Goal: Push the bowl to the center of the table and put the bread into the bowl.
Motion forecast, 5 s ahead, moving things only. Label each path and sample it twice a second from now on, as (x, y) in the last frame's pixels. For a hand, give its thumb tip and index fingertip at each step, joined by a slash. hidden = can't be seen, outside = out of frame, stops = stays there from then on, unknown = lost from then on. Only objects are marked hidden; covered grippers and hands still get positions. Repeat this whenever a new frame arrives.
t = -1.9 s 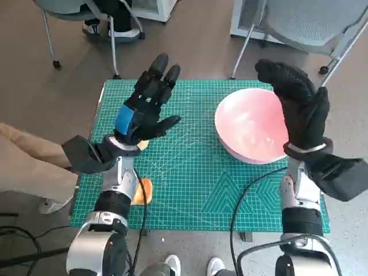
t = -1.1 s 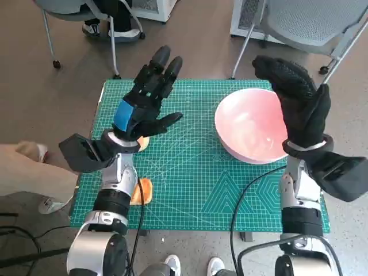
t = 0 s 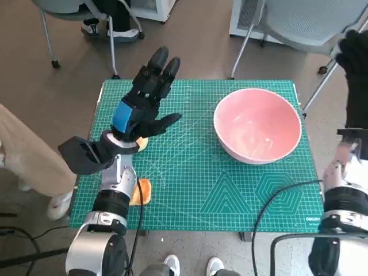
pink bowl: (258, 126) (258, 126) (258, 126) (258, 126) (258, 126) (255, 126) (245, 128) (233, 129) (220, 132) (213, 133) (210, 135)
left robot hand: (179, 116)/(164, 49) (179, 116)/(164, 50) (178, 116)/(163, 51) (177, 117)/(162, 52) (177, 118)/(162, 53) (177, 118)/(162, 53) (176, 118)/(161, 53) (176, 118)/(161, 54) (175, 119)/(160, 55) (173, 120)/(158, 56) (172, 120)/(156, 56)
right robot hand: (367, 53)/(350, 34) (367, 67)/(346, 53) (367, 82)/(342, 73) (367, 93)/(338, 88) (359, 93)/(330, 90) (344, 95)/(316, 93) (326, 95)/(299, 93) (310, 94)/(284, 93) (294, 93)/(269, 92) (285, 91)/(260, 91) (282, 90)/(258, 90)

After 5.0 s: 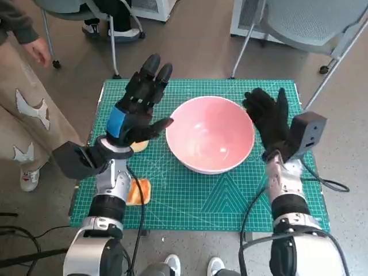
left robot hand: (172, 120)/(156, 56) (169, 122)/(151, 56) (166, 128)/(154, 63) (164, 138)/(160, 73) (140, 170)/(139, 103) (116, 203)/(118, 134) (110, 211)/(117, 148) (108, 214)/(122, 158) (112, 212)/(122, 159) (116, 210)/(122, 160) (118, 210)/(128, 167)
right robot hand: (282, 90)/(258, 90) (295, 78)/(250, 66) (297, 82)/(242, 62) (292, 97)/(232, 72) (292, 96)/(233, 73) (293, 96)/(233, 75) (297, 95)/(235, 74) (302, 94)/(238, 73) (302, 96)/(237, 74) stops

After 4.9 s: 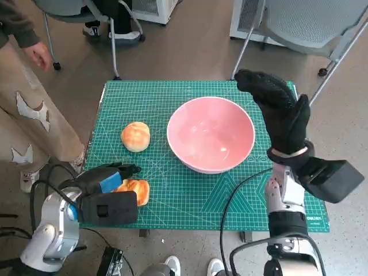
long striped bread: (126, 192) (126, 196) (126, 199) (125, 199) (124, 192) (128, 164) (144, 128) (175, 114) (198, 115) (203, 128) (208, 141)
left robot hand: (118, 210)/(127, 165) (119, 210)/(133, 177) (119, 211)/(137, 184) (119, 211)/(137, 184) (118, 205)/(136, 177) (122, 180)/(139, 148) (137, 146)/(156, 108) (164, 131)/(188, 94) (186, 124)/(212, 90) (193, 124)/(217, 84) (200, 124)/(222, 78)
right robot hand: (304, 97)/(239, 74) (305, 96)/(239, 74) (305, 96)/(239, 74) (304, 97)/(238, 74) (303, 96)/(238, 75) (302, 94)/(238, 74) (301, 93)/(236, 73) (305, 95)/(239, 74) (312, 97)/(245, 74) (315, 98)/(250, 74) (319, 100)/(254, 74)

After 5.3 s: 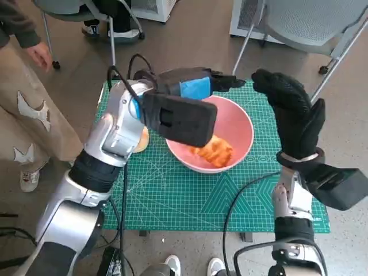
left robot hand: (205, 124)/(225, 74) (169, 125)/(179, 65) (138, 137)/(129, 66) (137, 140)/(126, 81) (142, 141)/(133, 95) (141, 146)/(140, 102) (139, 149)/(145, 107) (138, 152)/(145, 112) (137, 155)/(144, 116) (136, 152)/(144, 118) (135, 147)/(143, 118)

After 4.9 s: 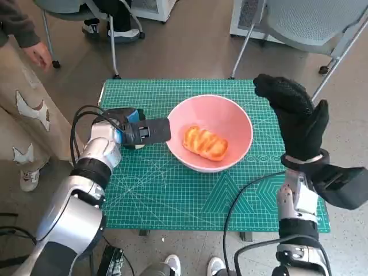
round bread bun: (135, 135) (134, 136) (141, 124) (153, 103) (177, 93) (203, 110) (213, 117) (221, 126) (221, 124) (215, 124) (215, 124)
left robot hand: (136, 147)/(143, 118) (133, 149)/(142, 119) (136, 137)/(149, 106) (143, 116)/(164, 83) (163, 108)/(189, 72) (190, 124)/(219, 92) (196, 130)/(226, 90) (204, 127)/(215, 68) (188, 112)/(190, 41) (167, 112)/(164, 38) (161, 119)/(155, 42)
right robot hand: (323, 102)/(258, 78) (322, 102)/(257, 79) (323, 102)/(257, 78) (324, 102)/(257, 77) (322, 103)/(255, 79) (322, 105)/(256, 82) (325, 108)/(259, 83) (325, 107)/(259, 82) (324, 102)/(256, 77) (323, 95)/(250, 68) (319, 89)/(244, 62)

